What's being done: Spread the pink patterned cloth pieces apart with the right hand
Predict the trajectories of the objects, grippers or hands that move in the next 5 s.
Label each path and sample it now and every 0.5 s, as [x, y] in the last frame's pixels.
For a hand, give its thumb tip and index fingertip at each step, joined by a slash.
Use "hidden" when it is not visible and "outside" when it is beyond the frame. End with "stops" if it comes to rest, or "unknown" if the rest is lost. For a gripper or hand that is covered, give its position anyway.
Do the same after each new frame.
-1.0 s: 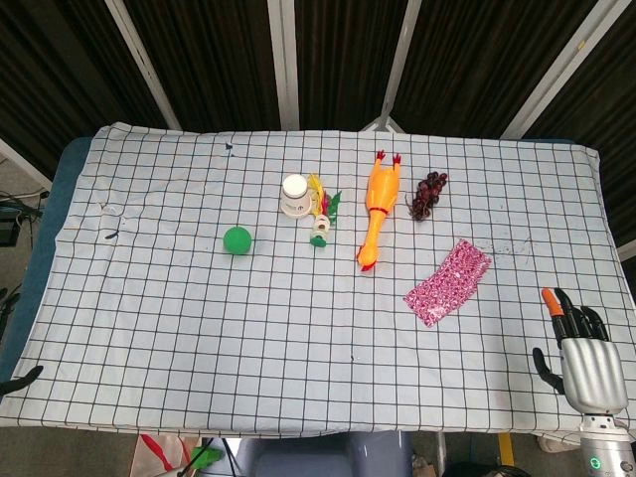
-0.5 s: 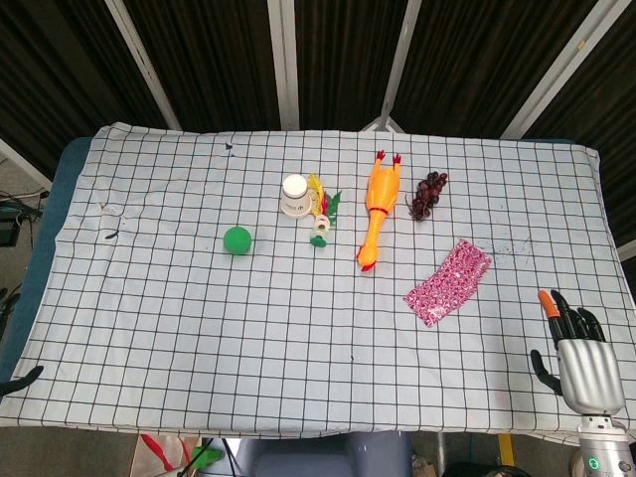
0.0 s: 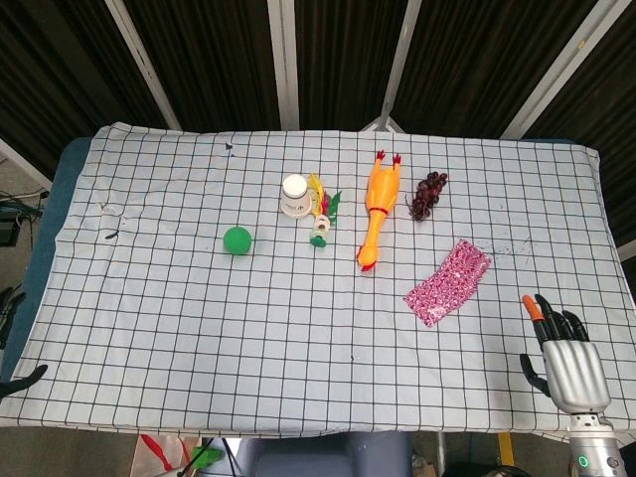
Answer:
pink patterned piece: [425, 305] [425, 305] [425, 305] [425, 305] [425, 305] [425, 306] [416, 312] [407, 322] [402, 325] stops
right robot hand: [524, 356]/[527, 297] [485, 348]/[478, 294] [455, 339]/[443, 292] [438, 333]/[425, 296] [434, 338]/[421, 305] [437, 343]/[424, 308] [430, 347]/[415, 314] [420, 356]/[405, 324] [423, 353]/[408, 320] [441, 337]/[428, 301] [449, 333]/[439, 299]

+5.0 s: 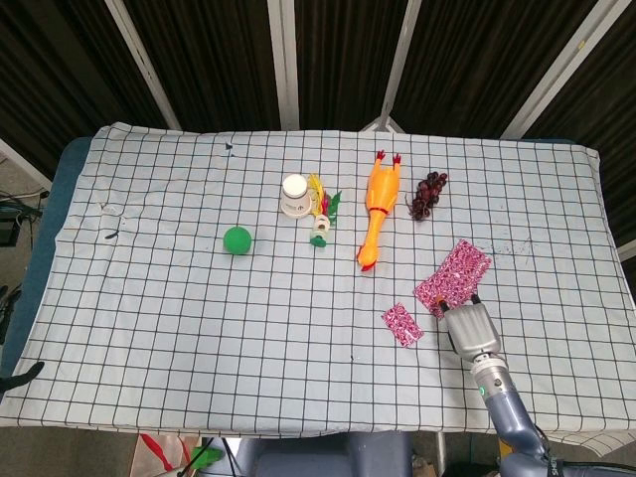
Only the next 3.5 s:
pink patterned piece: [435, 298] [433, 298] [420, 292] [407, 286] [393, 281] [384, 278] stops
right robot hand: [449, 333]/[439, 299] [441, 333]/[431, 301] [426, 326]/[417, 296] [408, 318]/[401, 290] [394, 313]/[386, 283] [389, 300]/[381, 268] [422, 305]/[409, 262] [456, 327]/[442, 276]

